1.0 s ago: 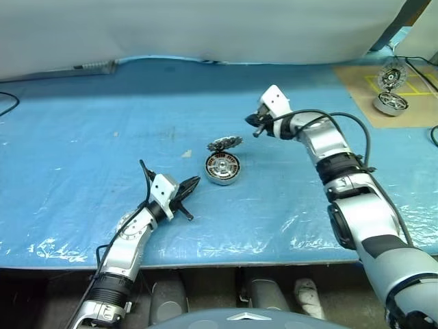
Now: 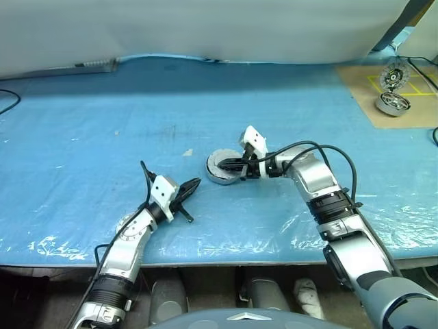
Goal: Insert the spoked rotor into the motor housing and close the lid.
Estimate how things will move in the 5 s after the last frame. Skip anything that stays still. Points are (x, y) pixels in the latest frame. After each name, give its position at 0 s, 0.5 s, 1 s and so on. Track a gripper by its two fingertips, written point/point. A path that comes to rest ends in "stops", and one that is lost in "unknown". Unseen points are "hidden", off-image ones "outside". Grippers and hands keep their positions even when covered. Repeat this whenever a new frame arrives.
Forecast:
left gripper: (199, 178)/(201, 180) (199, 178)/(201, 180) (199, 179)/(200, 181) (198, 181)/(200, 183) (198, 181)/(200, 183) (196, 176)/(197, 178) (191, 157)/(191, 160) (207, 158)/(206, 162) (213, 161)/(210, 165) stops
right gripper: (218, 165)/(220, 162) (213, 163)/(220, 152) (214, 167)/(226, 150) (216, 169)/(228, 151) (214, 168)/(226, 152) (211, 169)/(225, 153) (211, 170)/(225, 153) (210, 171)/(225, 154) (214, 171)/(230, 157) (235, 162)/(241, 170) (230, 162)/(236, 173)

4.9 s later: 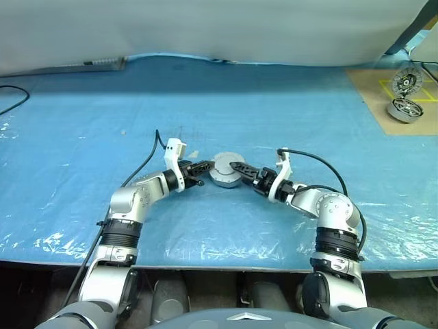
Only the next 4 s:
round metal motor housing with lid: (227, 169) (225, 161) (222, 153) (215, 147) (208, 149) (201, 152) (188, 145) (189, 133) (187, 128)
left gripper: (215, 163)/(211, 167) (207, 158)/(203, 166) (198, 153)/(194, 165) (195, 146)/(195, 163) (198, 141)/(200, 163) (197, 141)/(197, 162) (187, 136)/(186, 152) (189, 124)/(189, 137) (190, 118)/(190, 130)
right gripper: (229, 163)/(236, 175) (231, 157)/(236, 168) (233, 150)/(236, 161) (228, 146)/(230, 156) (221, 149)/(224, 158) (219, 149)/(225, 159) (225, 155)/(233, 157) (227, 168)/(244, 160) (228, 176)/(250, 162)

